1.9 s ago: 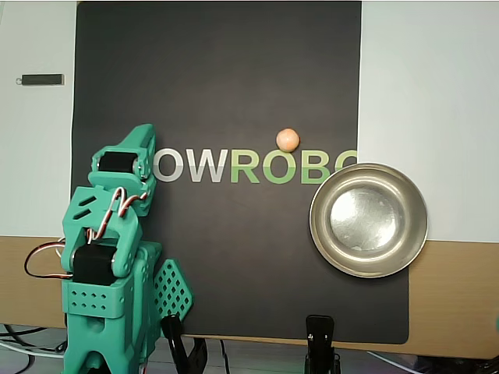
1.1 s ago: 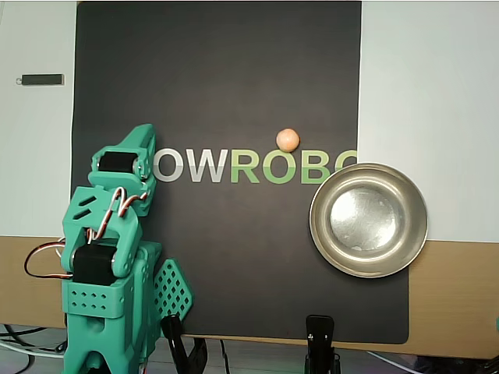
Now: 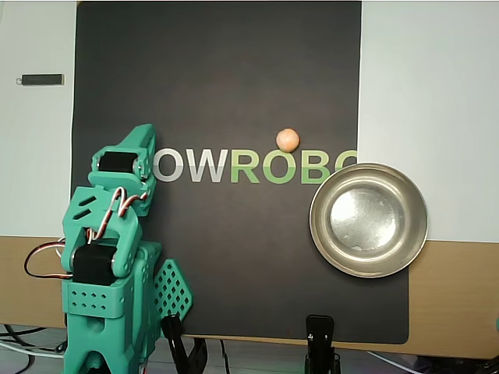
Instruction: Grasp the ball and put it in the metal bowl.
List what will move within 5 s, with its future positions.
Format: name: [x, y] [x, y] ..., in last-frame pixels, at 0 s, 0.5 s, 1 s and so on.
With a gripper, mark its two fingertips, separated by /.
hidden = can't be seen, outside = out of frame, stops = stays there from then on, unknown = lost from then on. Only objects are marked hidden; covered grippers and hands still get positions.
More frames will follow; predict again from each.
teal robot gripper: [148, 126]/[151, 131] [148, 126]/[151, 131] [148, 126]/[151, 131] [148, 126]/[151, 131] [148, 126]/[151, 131] [147, 129]/[150, 133] [143, 118]/[145, 122] [146, 107]/[146, 112] [150, 102]/[150, 107] [156, 99]/[156, 103] [172, 100]/[171, 105]

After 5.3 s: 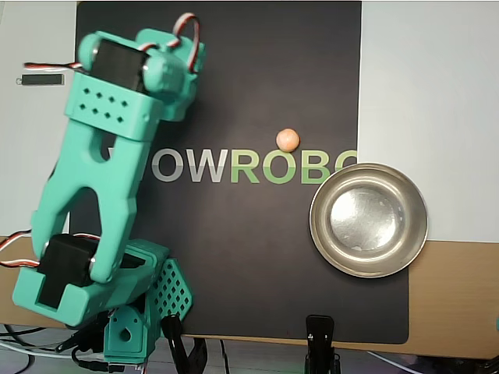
teal robot gripper: [182, 101]/[181, 106] [206, 108]/[203, 113] [235, 121]/[232, 125] [262, 128]/[259, 131] [282, 133]/[278, 137] [291, 136]/[286, 141] [294, 135]/[285, 143] [297, 133]/[284, 145] [298, 132]/[281, 147] [296, 132]/[276, 151] [297, 132]/[275, 151]

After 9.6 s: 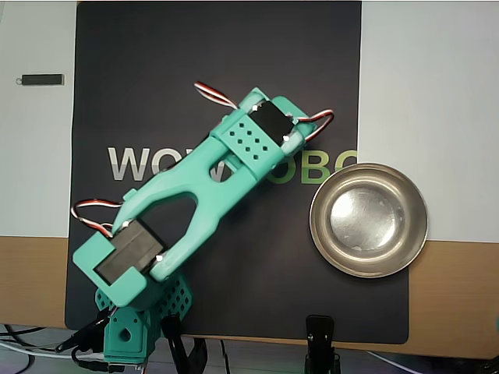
teal robot gripper: [296, 132]/[278, 150] [296, 132]/[278, 149] [296, 132]/[279, 148] [296, 132]/[279, 148] [295, 133]/[279, 148] [293, 133]/[277, 149] [292, 134]/[276, 149] [295, 137]/[277, 153] [307, 155]/[287, 169] [325, 182]/[304, 194] [344, 210]/[320, 219]

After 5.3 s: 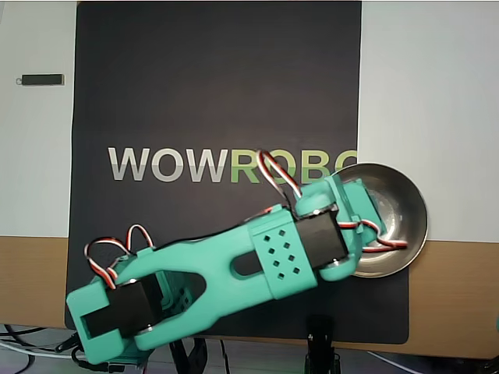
teal robot gripper: [349, 223]/[324, 231] [370, 219]/[346, 227] [373, 219]/[349, 227] [373, 219]/[349, 227] [373, 219]/[349, 227] [374, 218]/[349, 227] [380, 216]/[350, 226] stops

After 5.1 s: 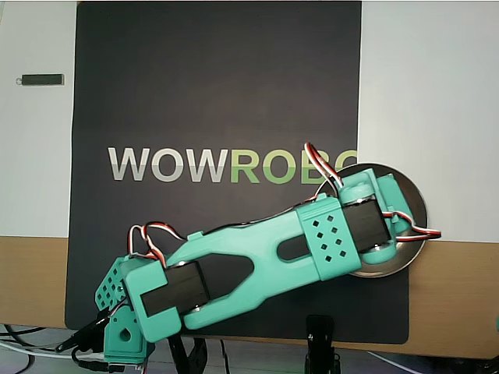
teal robot gripper: [381, 216]/[350, 226] [377, 204]/[346, 216] [349, 168]/[321, 182] [286, 138]/[264, 157] [219, 117]/[205, 139] [168, 105]/[163, 122] [141, 106]/[140, 115] [128, 105]/[130, 111] [125, 106]/[129, 111] [128, 109]/[131, 114] [134, 104]/[137, 109]

